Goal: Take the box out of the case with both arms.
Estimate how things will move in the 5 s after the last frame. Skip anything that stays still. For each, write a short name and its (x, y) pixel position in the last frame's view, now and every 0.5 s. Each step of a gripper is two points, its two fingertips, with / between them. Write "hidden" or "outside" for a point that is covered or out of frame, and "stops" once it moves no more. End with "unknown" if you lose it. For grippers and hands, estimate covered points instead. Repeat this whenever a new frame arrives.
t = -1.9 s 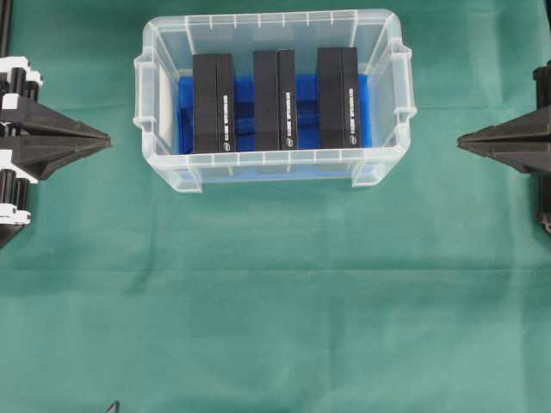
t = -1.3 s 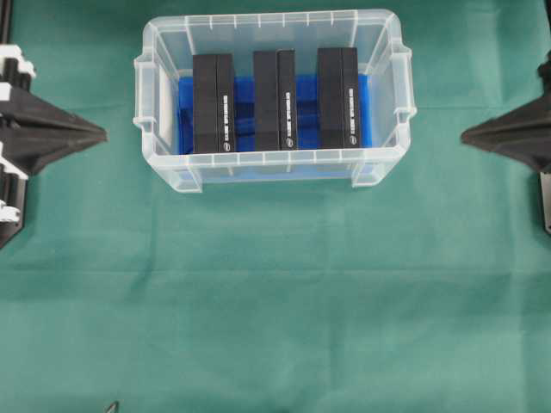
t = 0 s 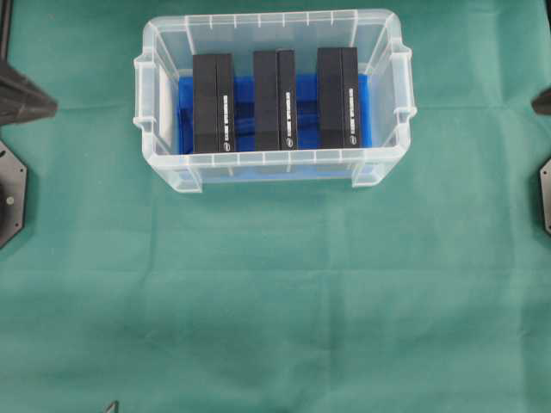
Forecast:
robot's left gripper: (53, 105)/(52, 111) outside outside outside outside outside outside outside/(26, 62) outside/(27, 63) outside/(22, 64) (47, 54)/(126, 56)
robot's right gripper: (538, 113)/(538, 110) outside outside outside outside outside outside outside (549, 32)/outside (549, 31)/outside (450, 31)/(521, 30)

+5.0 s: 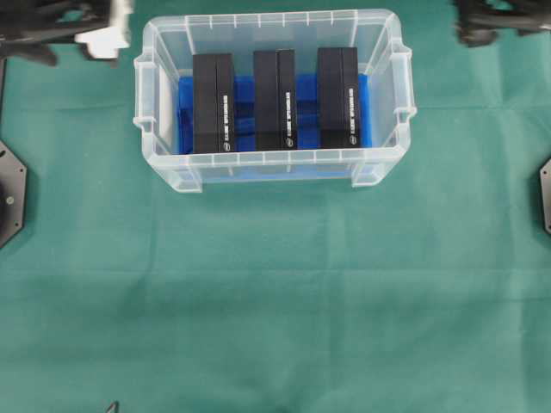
robot's left gripper: (49, 54)/(127, 56) (141, 43)/(217, 46) (169, 46)/(244, 51) (177, 47)/(251, 52) (180, 46)/(254, 51) (179, 46)/(253, 51) (177, 46)/(251, 51) (176, 43)/(250, 50) (175, 44)/(249, 50) (174, 41)/(248, 48) (174, 54)/(244, 61)
robot's right gripper: (448, 31)/(519, 30) (350, 26)/(421, 21) (325, 23)/(396, 18) (316, 26)/(386, 20) (310, 26)/(380, 21) (309, 29)/(379, 23) (311, 35)/(381, 29) (314, 37)/(383, 30) (313, 38)/(383, 32) (313, 39)/(383, 33) (313, 60)/(380, 51)

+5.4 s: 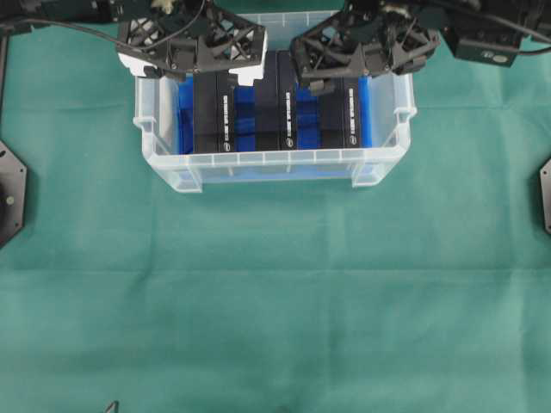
black RealSense box: (214, 107) (214, 107) (214, 107) (214, 107) (214, 107) (213, 106) (212, 106) (211, 105) (216, 98) (212, 77) (204, 60)
black RealSense box: (338, 102) (338, 102) (336, 102) (336, 102) (336, 102) (339, 101) (342, 101) (343, 100) (355, 91) (366, 62) (375, 40)
robot's left gripper: (176, 73)/(240, 80) (181, 83)/(242, 88) (182, 92)/(242, 97) (178, 97)/(238, 103) (180, 100)/(239, 105) (182, 103)/(234, 108) (185, 105)/(227, 108) (186, 104)/(229, 107) (195, 90)/(240, 94) (188, 54)/(239, 56) (164, 16)/(224, 17)
robot's right gripper: (316, 80)/(378, 73) (312, 90)/(371, 84) (313, 95)/(372, 89) (318, 98)/(377, 93) (317, 102)/(376, 97) (320, 102)/(374, 98) (329, 99)/(371, 98) (329, 99)/(370, 98) (339, 81)/(382, 81) (347, 24)/(397, 25) outside

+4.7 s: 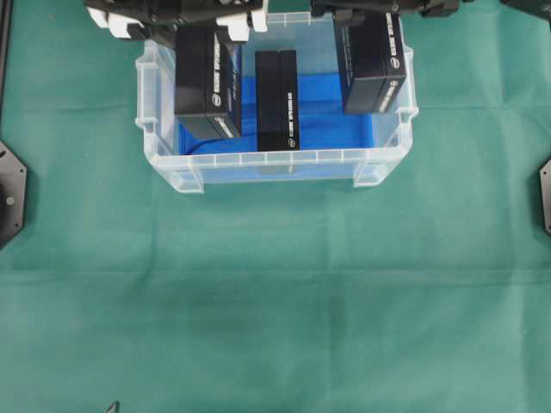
black RealSense box: (208, 67) (202, 56) (197, 45) (192, 34) (192, 34) (192, 34) (192, 34) (192, 34) (195, 59) (199, 150) (187, 215)
black RealSense box: (369, 47) (378, 35) (387, 23) (396, 10) (396, 11) (396, 11) (396, 11) (396, 11) (394, 36) (399, 130) (403, 200)
robot's left gripper: (177, 39)/(232, 41) (151, 7)/(213, 8) outside outside outside outside outside outside (159, 19)/(224, 22) (160, 150)/(227, 156) (134, 252)/(202, 261)
robot's right gripper: (347, 7)/(400, 8) outside outside outside outside outside outside outside outside (371, 125)/(436, 122) (385, 240)/(451, 240)

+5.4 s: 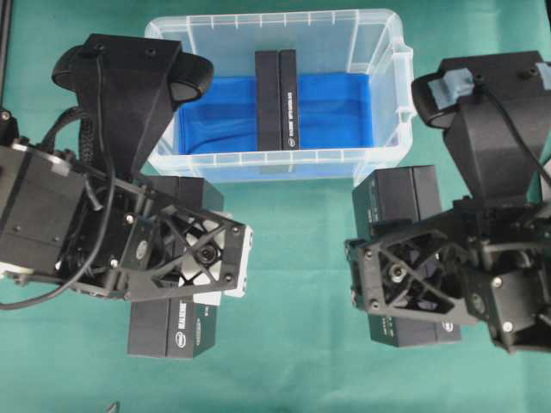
black RealSense box: (176, 267) (176, 265) (176, 263) (176, 262) (190, 279) (200, 286) (206, 289) (211, 294) (218, 298) (227, 296) (228, 295)
black RealSense box: (406, 256) (406, 253) (405, 250) (398, 243) (370, 265) (357, 274) (354, 274) (350, 278) (346, 283) (342, 282) (342, 281)
robot's left gripper: (135, 253)/(203, 262) (135, 253)/(203, 262) (135, 253)/(203, 262) (138, 250)/(203, 258) (165, 273)/(218, 275) (167, 284)/(214, 287) (173, 287)/(219, 289) (181, 292)/(226, 294) (176, 293)/(239, 298) (176, 294)/(239, 299) (171, 292)/(238, 297)
robot's right gripper: (385, 241)/(451, 239) (384, 238)/(450, 237) (383, 236)/(449, 235) (377, 229)/(441, 227) (348, 260)/(401, 259) (343, 268)/(388, 268) (339, 264)/(384, 265) (338, 270)/(382, 272) (325, 273)/(386, 275) stops

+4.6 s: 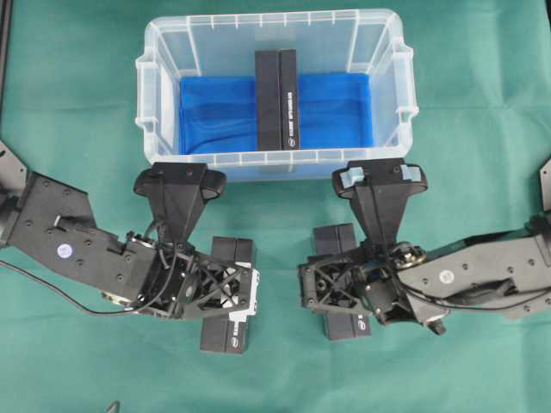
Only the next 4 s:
robot's left gripper: (176, 294)/(239, 299) (167, 290)/(235, 296) (146, 274)/(223, 280) (142, 269)/(220, 275) (142, 268)/(220, 276) (82, 265)/(162, 274) outside/(75, 253) outside/(66, 248) outside/(60, 223)
robot's right gripper: (323, 274)/(383, 276) (323, 270)/(386, 269) (338, 251)/(411, 246) (340, 250)/(414, 245) (340, 251)/(414, 245) (399, 260)/(473, 248) (487, 229)/outside (506, 224)/outside (496, 193)/outside

